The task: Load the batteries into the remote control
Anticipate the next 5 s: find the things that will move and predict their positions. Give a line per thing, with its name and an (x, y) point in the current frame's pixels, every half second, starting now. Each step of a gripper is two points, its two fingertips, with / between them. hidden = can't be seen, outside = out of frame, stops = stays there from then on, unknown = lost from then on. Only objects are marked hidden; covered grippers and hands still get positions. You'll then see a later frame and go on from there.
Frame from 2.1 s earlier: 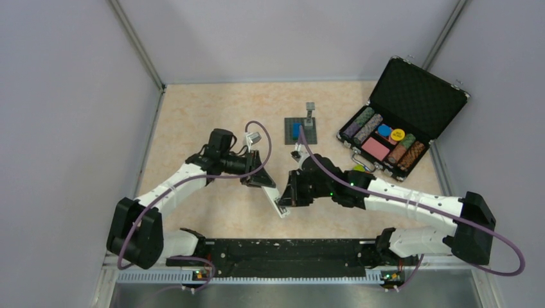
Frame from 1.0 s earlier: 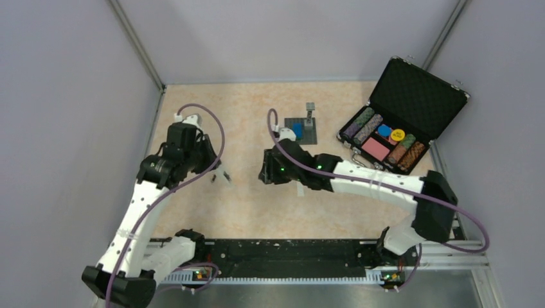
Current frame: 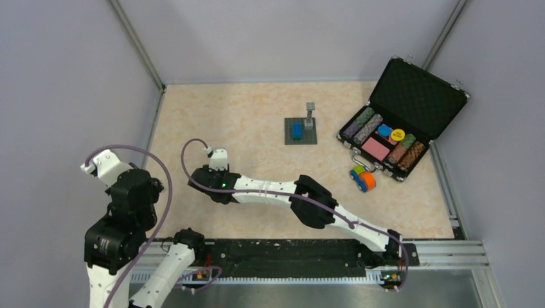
white remote control: hidden hidden (154, 183) (188, 183) (231, 178) (261, 170) (269, 169) (270, 169) stops
small dark battery: hidden hidden hidden (224, 188) (241, 184) (270, 178) (277, 177) (277, 177) (277, 175) stops
robot's left gripper: (141, 180)/(146, 176) (134, 180)/(140, 176) (134, 179)/(139, 175) (173, 178)/(178, 175) (236, 164)/(239, 164) (263, 155)/(264, 154) (268, 158)/(269, 156) (268, 156)/(269, 154) stops
robot's right gripper: (211, 182)/(221, 181) (214, 177)/(222, 175) (222, 177)/(223, 176) (262, 184)/(263, 183) (286, 157)/(287, 157) (286, 158)/(287, 158) (276, 168)/(277, 167) stops

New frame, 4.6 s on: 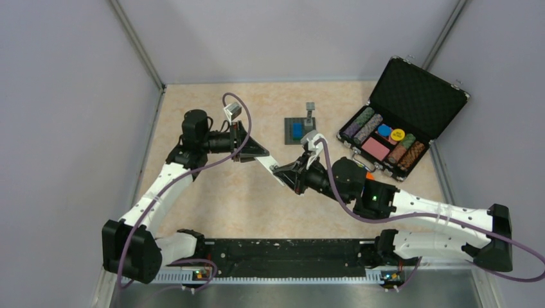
white remote control: (272, 167) (272, 165) (272, 164) (272, 166) (270, 169) (264, 176) (263, 175) hidden hidden hidden hidden
small dark battery: (278, 174) (278, 171) (278, 171) (278, 172) (276, 176) (269, 183) (267, 182) hidden hidden hidden hidden
small dark battery: (274, 168) (276, 167) (277, 167) (277, 169) (276, 173) (271, 180) (268, 182) (271, 188) (273, 193) stops
robot's left gripper: (269, 155)/(269, 152) (269, 152)/(269, 150) (269, 152)/(269, 150) (268, 154)/(269, 152) (268, 156)/(268, 154) (260, 162)/(262, 161) (259, 167)/(263, 168) (266, 165)/(270, 167) (257, 164)/(262, 165) (211, 152)/(216, 150) (194, 155)/(199, 153)
robot's right gripper: (275, 170)/(276, 169) (277, 170)/(278, 169) (275, 173)/(280, 169) (276, 172)/(283, 166) (282, 178)/(287, 175) (284, 179)/(290, 177) (287, 200)/(293, 198) (290, 203)/(296, 201) (289, 198)/(299, 197) (274, 199)/(283, 203) (267, 189)/(273, 196)

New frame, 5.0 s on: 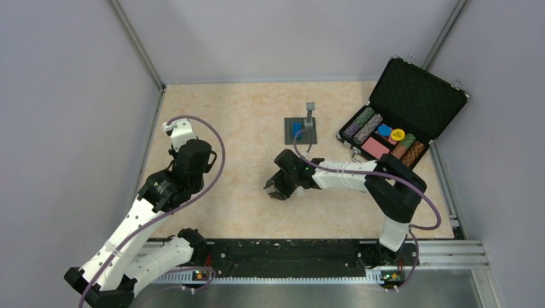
white remote control: hidden hidden hidden hidden hidden hidden (266, 173) (298, 180) stops
small dark battery: hidden hidden hidden hidden hidden hidden (272, 180) (305, 188) stops
small dark battery: (272, 193) (272, 193) (272, 193) (272, 193) (274, 189) (286, 174) (304, 158) (311, 163) (308, 178) (304, 184) (305, 184)
robot's left gripper: (193, 155)/(198, 153) (191, 154)/(196, 152) (188, 153)/(193, 151) (183, 153)/(189, 151) (183, 153)/(188, 151) (204, 155)/(210, 154) (266, 161)/(269, 161) (298, 165)/(300, 165) stops
robot's right gripper: (266, 188)/(272, 195) (268, 192)/(273, 200) (272, 188)/(275, 194) (273, 188)/(276, 193) (277, 189)/(278, 191) (290, 176)/(291, 177) (314, 142)/(315, 142) (311, 157)/(312, 156) (307, 172)/(307, 171) (301, 180)/(302, 179) (301, 180)/(302, 179)

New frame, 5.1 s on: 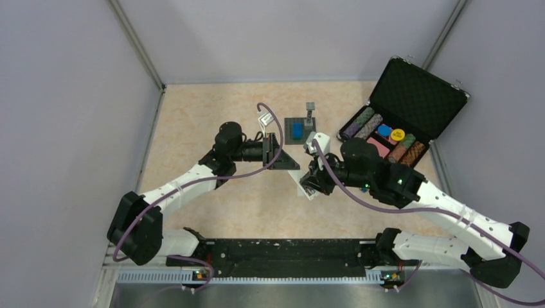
white remote control: (301, 181) (299, 180) (299, 179) (298, 178) (298, 179) (299, 168) (297, 155) stops
small dark battery: (308, 190) (307, 189) (307, 189) hidden (305, 186) (307, 177) hidden hidden hidden hidden hidden
robot's left gripper: (299, 166)/(300, 165) (297, 166)/(298, 166) (297, 166)/(298, 166) (297, 164)/(298, 164) (296, 166)/(297, 166) (295, 155)/(296, 154) (292, 144)/(294, 143) stops
robot's right gripper: (301, 181)/(302, 179) (300, 184)/(301, 183) (300, 185)/(302, 182) (298, 185)/(303, 178) (297, 177)/(314, 163) (307, 164)/(333, 164) (298, 162)/(319, 172) (301, 153)/(318, 165) (302, 152)/(316, 164) (302, 153)/(313, 164) (298, 157)/(310, 166)

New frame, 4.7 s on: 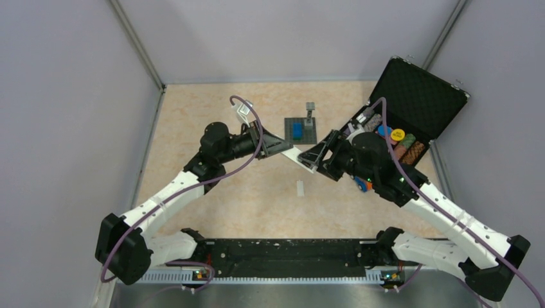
white remote control: (295, 156) (295, 153) (294, 151) (293, 150) (292, 149) (290, 148) (288, 147) (286, 148) (285, 149) stops
robot's left gripper: (291, 145)/(292, 144) (290, 145)/(292, 144) (289, 141)/(290, 139) (289, 139)/(290, 137) (287, 138)/(287, 136) (285, 138)/(285, 136) (281, 135)/(282, 134) stops
robot's right gripper: (300, 155)/(312, 165) (300, 158)/(310, 165) (300, 153)/(309, 160) (296, 153)/(303, 158) (297, 155)/(302, 158) (297, 156)/(302, 160) (300, 159)/(308, 165) (298, 156)/(306, 163) (292, 155)/(299, 160) stops

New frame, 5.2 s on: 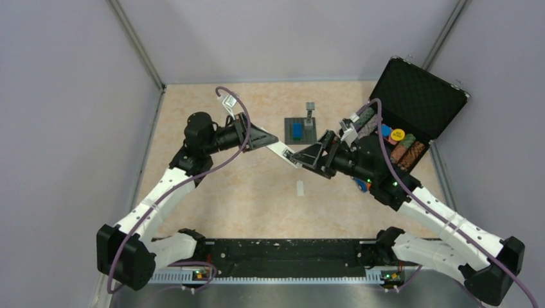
white remote control: (282, 151) (260, 155) (262, 184) (263, 191) (261, 196) (258, 200) (255, 201) stops
small dark battery: (290, 157) (267, 160) (269, 189) (270, 196) (268, 200) (266, 203) (264, 205) stops
small dark battery: (290, 155) (268, 158) (271, 188) (271, 194) (269, 199) (267, 201) (265, 203) stops
white battery cover: (300, 188) (300, 188) (300, 188) (300, 188) hidden hidden hidden hidden (360, 199) stops
robot's left gripper: (275, 138)/(277, 137) (252, 146)/(254, 144) (257, 174)/(259, 172) (258, 181)/(260, 179) (256, 187)/(258, 186) (248, 193)/(254, 191) (236, 196)/(248, 190) (219, 195)/(233, 186) (235, 187)/(247, 178) (243, 181)/(253, 173) (245, 182)/(255, 175)
robot's right gripper: (292, 155)/(303, 163) (302, 177)/(314, 178) (299, 198)/(315, 193) (296, 196)/(313, 192) (299, 196)/(308, 194) (299, 195)/(305, 193) (299, 195)/(304, 193) (299, 195)/(304, 194) (299, 190)/(302, 189) (328, 193)/(343, 194) (354, 194)/(363, 197)

